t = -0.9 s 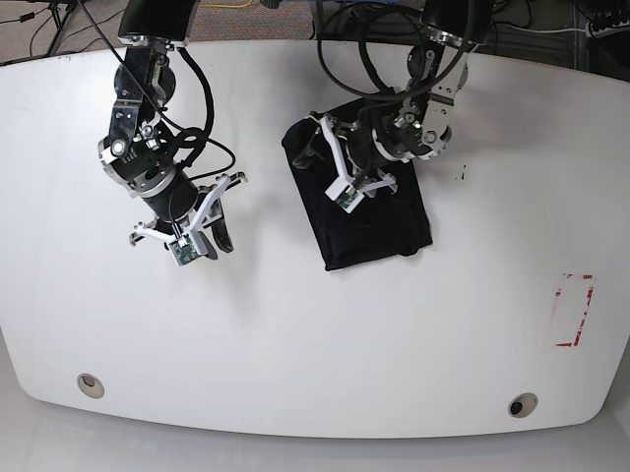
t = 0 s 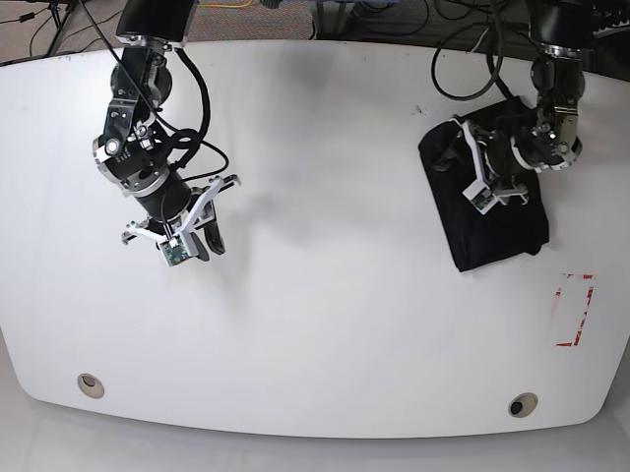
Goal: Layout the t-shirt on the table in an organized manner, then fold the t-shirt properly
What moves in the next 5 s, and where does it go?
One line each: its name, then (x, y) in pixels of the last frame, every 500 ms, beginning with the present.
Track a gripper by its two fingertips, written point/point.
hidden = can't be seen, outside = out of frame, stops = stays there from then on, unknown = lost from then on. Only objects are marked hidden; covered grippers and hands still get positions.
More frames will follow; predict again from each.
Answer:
black folded t-shirt: (486, 187) (548, 181) (594, 172) (610, 166) (610, 166) (610, 166) (610, 166) (610, 166) (609, 169) (607, 175) (608, 181)
robot's left gripper: (460, 186)/(440, 167) (521, 185)/(502, 166) (587, 189)/(567, 171) (599, 222)/(576, 206) outside outside/(623, 134) outside outside/(617, 167) (627, 161)/(605, 176) (617, 173)/(591, 182) (596, 197)/(570, 188)
robot's right gripper: (218, 254)/(207, 259) (220, 253)/(208, 259) (225, 250)/(213, 256) (226, 248)/(214, 254) (227, 248)/(215, 253) (234, 243)/(222, 250) (234, 242)/(223, 248) (233, 240)/(221, 246) (234, 235)/(222, 241) (233, 235)/(221, 241) (233, 227)/(221, 233)

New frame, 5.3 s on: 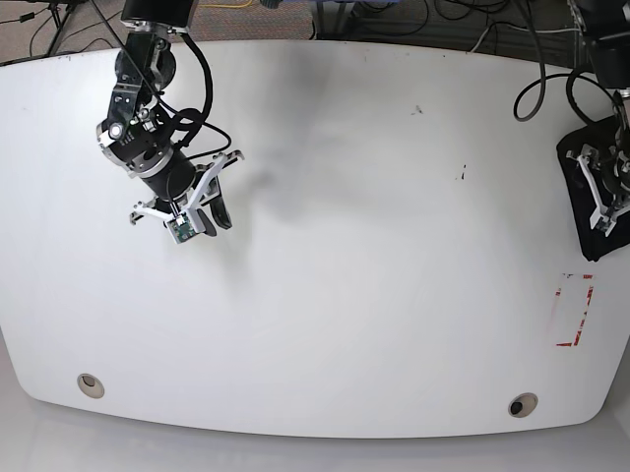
black folded t-shirt: (609, 185) (620, 179) stops
robot's left gripper: (601, 193)/(576, 179) (623, 182)/(599, 169) (628, 217)/(602, 202) (559, 256)/(528, 239) (497, 244)/(461, 235) (478, 151)/(442, 140) (457, 29)/(424, 15) outside outside outside (447, 1)/(426, 0)
robot's right gripper: (227, 228)/(216, 234) (227, 228)/(216, 234) (228, 227)/(216, 233) (219, 243)/(208, 249) (190, 216)/(179, 220) (184, 135)/(172, 140) (191, 43)/(180, 48) outside outside outside outside

